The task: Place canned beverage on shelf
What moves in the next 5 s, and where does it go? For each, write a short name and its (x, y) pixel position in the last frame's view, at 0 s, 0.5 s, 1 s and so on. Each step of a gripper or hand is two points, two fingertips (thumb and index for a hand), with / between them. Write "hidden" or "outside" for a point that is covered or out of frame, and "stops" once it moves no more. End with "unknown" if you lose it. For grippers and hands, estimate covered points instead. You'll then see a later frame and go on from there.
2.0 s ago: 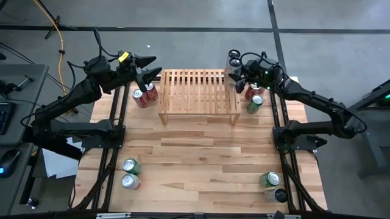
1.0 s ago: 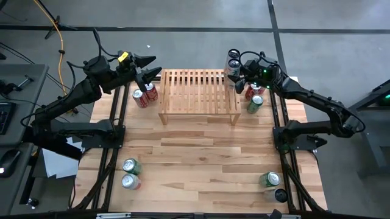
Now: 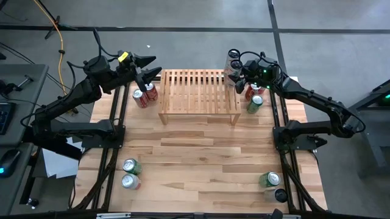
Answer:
robot's left gripper: (156, 57)/(162, 67) (156, 57)/(162, 67) (156, 57)/(162, 67) (156, 57)/(161, 67) (158, 60)/(162, 70) (159, 61)/(162, 72) (160, 64)/(163, 75) (158, 63)/(163, 73) (131, 87)/(144, 91) (133, 91)/(145, 93) (130, 90)/(143, 93)
robot's right gripper: (229, 75)/(235, 67) (229, 75)/(235, 67) (229, 74)/(235, 66) (233, 76)/(242, 65) (246, 75)/(255, 65) (248, 76)/(256, 68) stops

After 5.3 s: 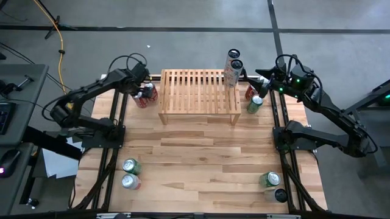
red soda can: (140, 99) (138, 100) (141, 85) (174, 68) (199, 73) (203, 75) (203, 79) (203, 83) stops
robot's left gripper: (133, 93)/(145, 95) (131, 94)/(141, 97) (133, 80)/(143, 82) (165, 61)/(174, 68) (193, 65)/(199, 74) (197, 66)/(202, 76) (198, 73)/(202, 84) (199, 74)/(202, 85) (200, 76)/(203, 88) (204, 75)/(206, 87) (201, 72)/(205, 84)
robot's right gripper: (247, 78)/(255, 71) (247, 78)/(255, 71) (247, 78)/(255, 71) (247, 78)/(254, 71) (246, 80)/(252, 75) (239, 88)/(240, 81) (216, 103)/(220, 93) (211, 95)/(211, 95) stops

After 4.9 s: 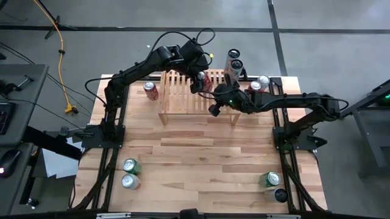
robot's left gripper: (202, 72)/(205, 84) (202, 74)/(205, 86) (202, 73)/(207, 87) (193, 62)/(200, 77) (187, 69)/(192, 85) (166, 75)/(175, 87) (184, 83)/(191, 93) (201, 91)/(201, 91) (205, 92)/(205, 92) (207, 88)/(207, 88) (206, 82)/(206, 82)
robot's right gripper: (212, 93)/(212, 93) (212, 93)/(212, 93) (212, 93)/(212, 93) (213, 94)/(213, 94) (220, 93)/(220, 93) (211, 100)/(211, 100) (216, 95)/(216, 95) (228, 91)/(228, 90) stops

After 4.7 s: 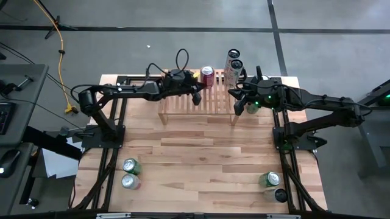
red soda can: (207, 77) (207, 76) (207, 75) (207, 75) (207, 75) (207, 75) (209, 76) (211, 77) (212, 76) (213, 73) (214, 68)
human hand: outside outside outside (168, 215)/(165, 207) (173, 215)/(170, 208) (178, 215)/(176, 206) (183, 215)/(180, 207) (187, 215)/(185, 208) (190, 215)/(188, 209) stops
robot's left gripper: (206, 85)/(206, 85) (205, 82)/(205, 82) (196, 67)/(197, 69) (190, 52)/(197, 60) (197, 63)/(200, 74) (201, 62)/(204, 73) (210, 68)/(211, 80) (212, 70)/(214, 82) (211, 68)/(213, 77) (212, 66)/(215, 76) (213, 59)/(217, 69)

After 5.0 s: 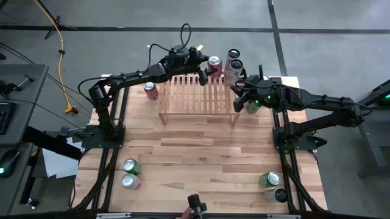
robot's left gripper: (213, 59)/(217, 69) (215, 62)/(219, 71) (216, 64)/(219, 74) (217, 65)/(221, 75) (216, 63)/(220, 74) (215, 61)/(220, 73) (215, 60)/(220, 72) (211, 52)/(217, 64) (193, 44)/(198, 58) (161, 63)/(168, 74) (137, 77)/(150, 81)

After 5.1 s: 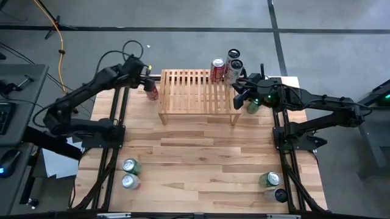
red soda can: (151, 91) (151, 91) (151, 91) (150, 92) (146, 83) (164, 66) (198, 83) (203, 89) (197, 91) (189, 97) (185, 103)
robot's left gripper: (138, 80)/(150, 84) (143, 82)/(155, 84) (143, 85)/(155, 87) (142, 85)/(153, 88) (137, 79)/(147, 82) (152, 59)/(160, 65) (194, 74)/(199, 85) (199, 82)/(203, 93) (199, 79)/(203, 92) (198, 77)/(203, 89) (194, 71)/(200, 84)

